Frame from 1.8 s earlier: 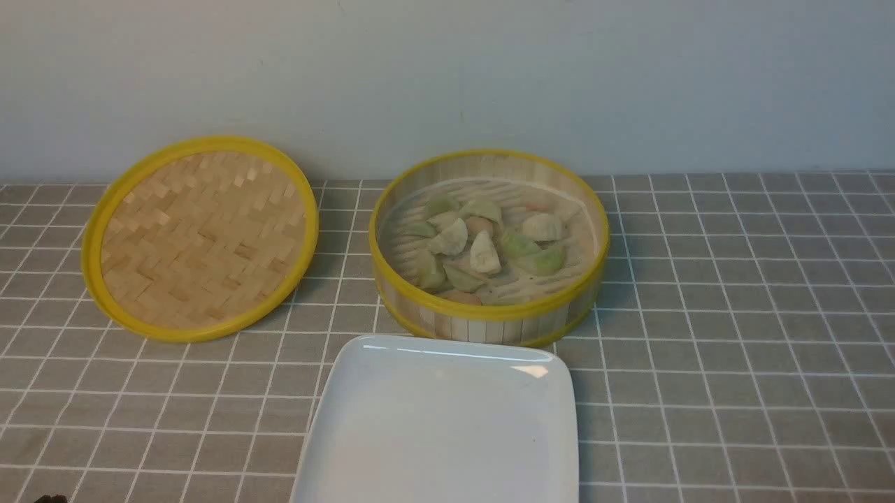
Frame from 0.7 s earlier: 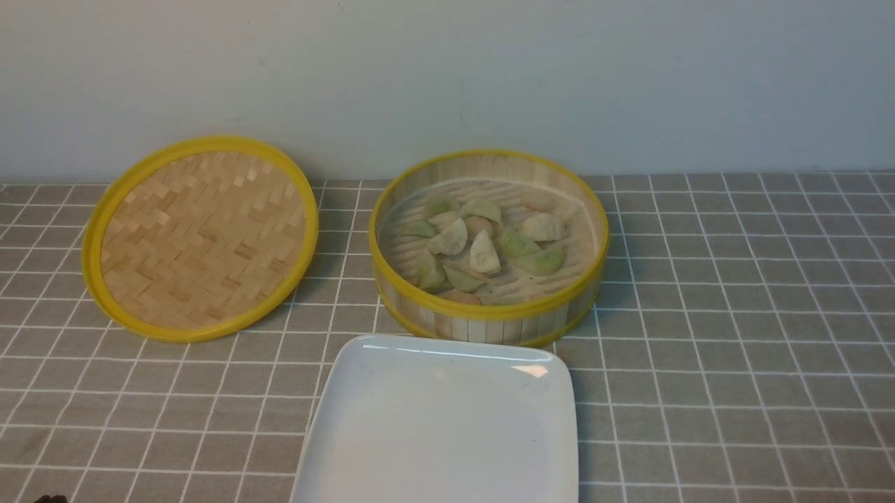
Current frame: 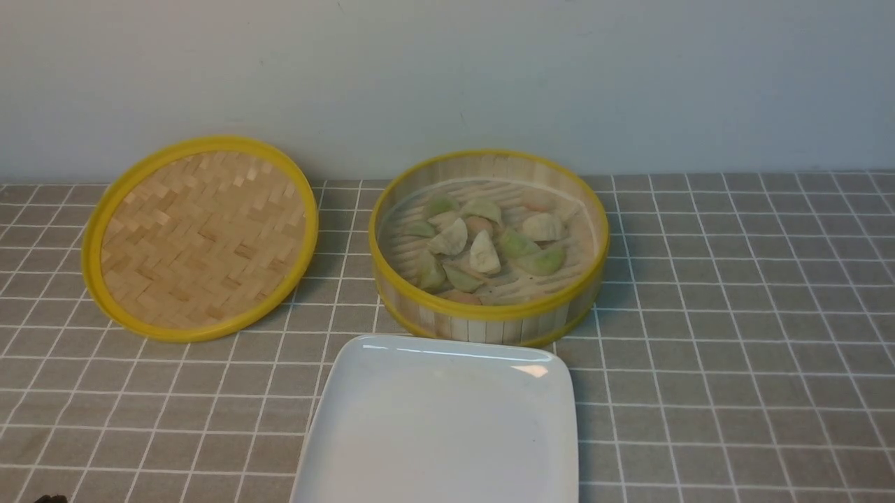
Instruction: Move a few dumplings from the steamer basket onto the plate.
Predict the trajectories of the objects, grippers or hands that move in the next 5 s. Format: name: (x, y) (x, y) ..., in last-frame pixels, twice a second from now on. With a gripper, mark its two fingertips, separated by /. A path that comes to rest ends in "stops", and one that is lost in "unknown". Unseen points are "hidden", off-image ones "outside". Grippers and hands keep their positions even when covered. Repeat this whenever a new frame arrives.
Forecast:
green dumpling: (547, 260) (547, 260) (547, 260) (547, 260) (547, 260) (553, 259) (562, 239) (502, 389) (460, 479) (448, 490) (446, 492)
robot's left gripper: outside outside outside outside outside outside outside outside outside outside (100, 195)/(100, 195)
robot's right gripper: outside outside (767, 174)/(768, 174) (527, 203)/(528, 203) (523, 249)/(568, 236) (535, 264)/(575, 251) (535, 235)/(569, 226) (502, 399)/(538, 380) (458, 482)/(492, 456) (478, 421)/(517, 388) (853, 42)/(853, 41)

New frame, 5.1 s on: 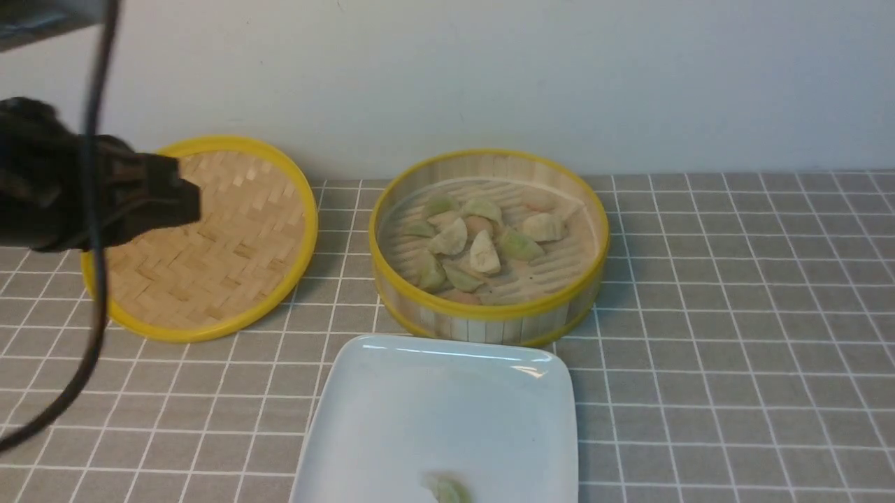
pale green dumpling: (431, 271) (431, 271) (431, 271) (430, 272) (425, 274) (424, 222) (390, 315) (402, 427) (420, 452) stops
robot's left gripper: (190, 204)/(190, 204) (366, 237)/(367, 237) (419, 220)/(419, 220) (409, 252)/(442, 264) (410, 268)/(441, 280) (424, 242)/(440, 250) (389, 259)/(405, 266) (402, 419)/(417, 429) (398, 400)/(434, 422) (371, 301)/(371, 301) (265, 351)/(265, 351)

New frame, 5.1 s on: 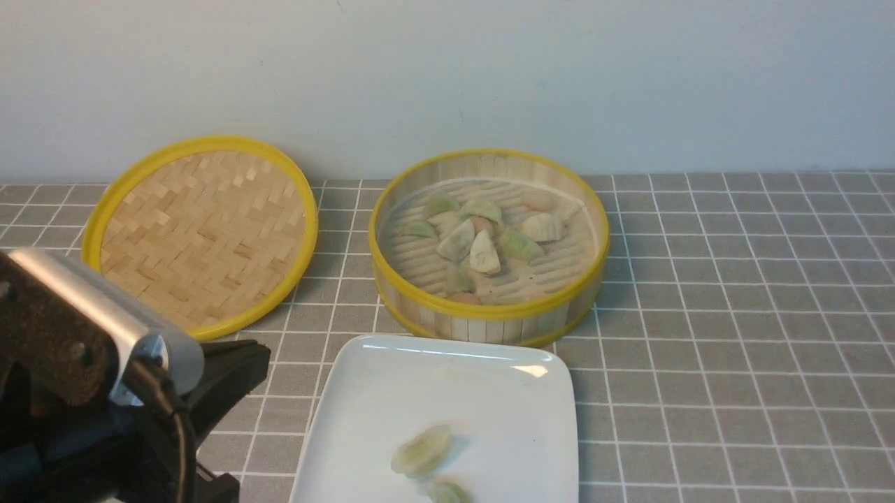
robot's left gripper: (263, 364)/(263, 364) (271, 378)/(271, 378) (222, 332)/(222, 332) (14, 449)/(14, 449) outside outside stops

